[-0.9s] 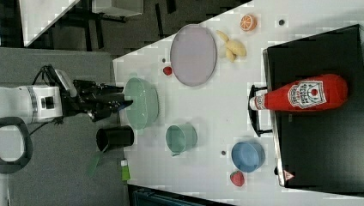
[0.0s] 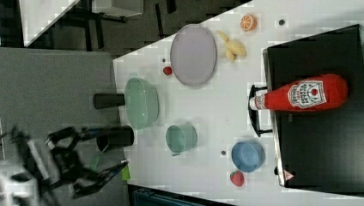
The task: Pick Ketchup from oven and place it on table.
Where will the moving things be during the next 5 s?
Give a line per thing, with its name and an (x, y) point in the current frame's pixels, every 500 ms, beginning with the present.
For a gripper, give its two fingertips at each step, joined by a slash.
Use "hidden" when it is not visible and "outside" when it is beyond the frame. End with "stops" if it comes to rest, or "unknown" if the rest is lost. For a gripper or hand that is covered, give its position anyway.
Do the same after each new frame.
red plush ketchup bottle: (303, 94) (303, 94) (302, 94) (301, 94) (299, 93) (292, 99) (274, 109) (193, 102) (146, 100) (171, 108) (196, 116)
black robot gripper: (114, 130)/(127, 162) (195, 115)/(205, 153) (271, 100)/(278, 144) (285, 89)/(290, 130) (300, 78)/(302, 116) (301, 79)/(302, 116) (283, 90)/(284, 126) (195, 83)/(207, 114) (144, 82)/(162, 109) (170, 92)/(185, 115) (196, 102)/(208, 122)

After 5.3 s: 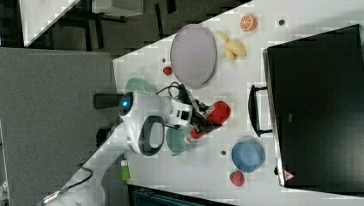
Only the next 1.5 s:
red plush ketchup bottle: (210, 120) (220, 122) (224, 123) (224, 123)
black robot gripper: (211, 108)/(221, 125) (205, 106)/(215, 125) (160, 97)/(172, 120) (85, 84)/(101, 111)

